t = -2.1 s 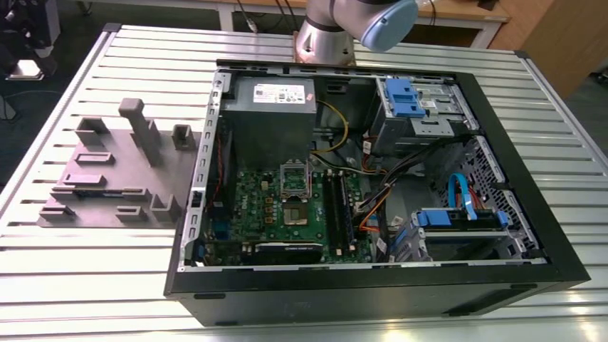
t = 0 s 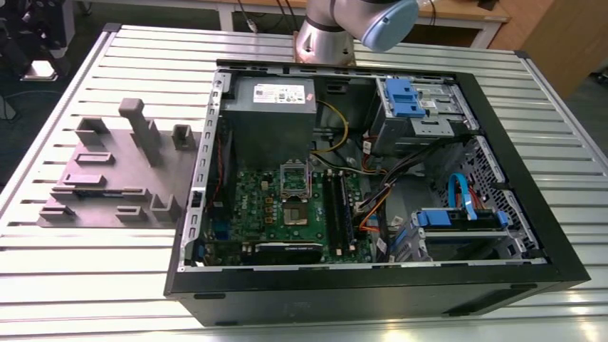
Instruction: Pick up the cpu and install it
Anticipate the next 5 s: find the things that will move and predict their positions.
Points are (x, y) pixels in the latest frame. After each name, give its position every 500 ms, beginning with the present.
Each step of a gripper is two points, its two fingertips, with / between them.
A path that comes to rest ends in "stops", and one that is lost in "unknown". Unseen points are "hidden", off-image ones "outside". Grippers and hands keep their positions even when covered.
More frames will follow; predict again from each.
square silver CPU: (41, 70) (44, 71) (48, 72) (52, 72) (55, 73) (57, 73) (59, 73) (61, 73) stops
gripper: (65, 80)/(32, 79) (64, 81)/(31, 81) (66, 82)/(33, 82) (74, 83)/(41, 82) (78, 83)/(45, 82) (81, 83)/(48, 82) (82, 83)/(49, 82) stops

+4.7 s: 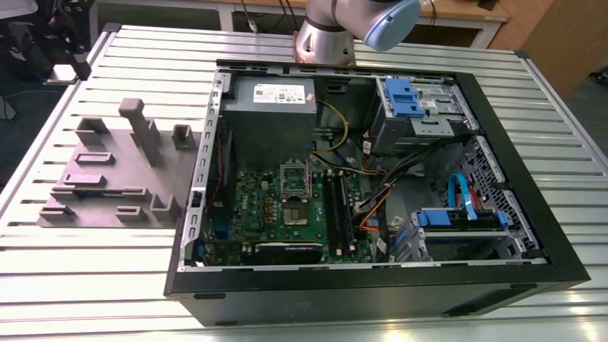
square silver CPU: (64, 73) (65, 73) (68, 73) (74, 74) (80, 74) (88, 74) (95, 75) (94, 78) (95, 81) (107, 82) (120, 82)
gripper: (86, 83)/(53, 83) (87, 83)/(54, 83) (89, 83)/(56, 83) (99, 83)/(66, 83) (103, 83)/(70, 83) (109, 84)/(77, 83) (116, 84)/(84, 84) (115, 88)/(82, 87) (115, 91)/(82, 90) (126, 91)/(93, 91) (143, 92)/(111, 91)

